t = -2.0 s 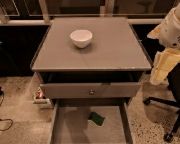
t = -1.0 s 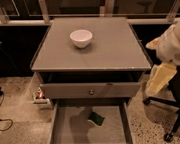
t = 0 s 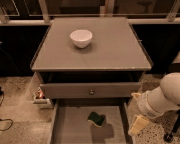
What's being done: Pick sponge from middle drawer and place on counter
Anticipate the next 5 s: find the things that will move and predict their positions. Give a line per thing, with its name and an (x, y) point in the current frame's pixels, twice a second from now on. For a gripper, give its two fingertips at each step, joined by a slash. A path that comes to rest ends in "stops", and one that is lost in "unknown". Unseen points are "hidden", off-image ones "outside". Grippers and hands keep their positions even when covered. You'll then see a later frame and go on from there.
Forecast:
robot gripper: (131, 94)/(130, 134) (128, 96)/(127, 135) (120, 102)/(118, 137) (116, 104)/(114, 137) (114, 105)/(110, 137) (108, 108)/(105, 138) (104, 109)/(101, 138) (102, 109)/(99, 137) (100, 109)/(97, 136) (98, 112)/(96, 133) (96, 116)/(94, 130)

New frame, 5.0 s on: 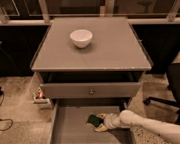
green and yellow sponge: (95, 122) (95, 121) (96, 120) (97, 119) (99, 117) (102, 113) (104, 109) (104, 106) (103, 97) (102, 86) (102, 68)
robot gripper: (96, 116)/(94, 130) (96, 116)/(94, 129) (98, 115)/(96, 128) (99, 113)/(97, 126) (100, 111)/(99, 125) (103, 107)/(102, 122) (105, 102)/(104, 118) (105, 99)/(105, 116) (103, 89)/(104, 108) (101, 77)/(103, 97) (101, 58)/(103, 80)

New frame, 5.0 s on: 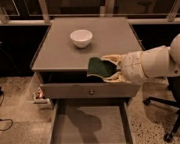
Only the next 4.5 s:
green and yellow sponge: (102, 68) (103, 65) (107, 51) (111, 36) (111, 32) (112, 35) (112, 43) (112, 45) (111, 48) (111, 51)
robot gripper: (101, 58)/(103, 80) (103, 55)/(105, 77) (107, 42)/(109, 63) (111, 27)/(111, 47) (112, 25)/(112, 42) (113, 29)/(112, 44) (114, 37)/(113, 50) (114, 39)/(113, 51) (114, 40)/(113, 54) (114, 41)/(114, 58)

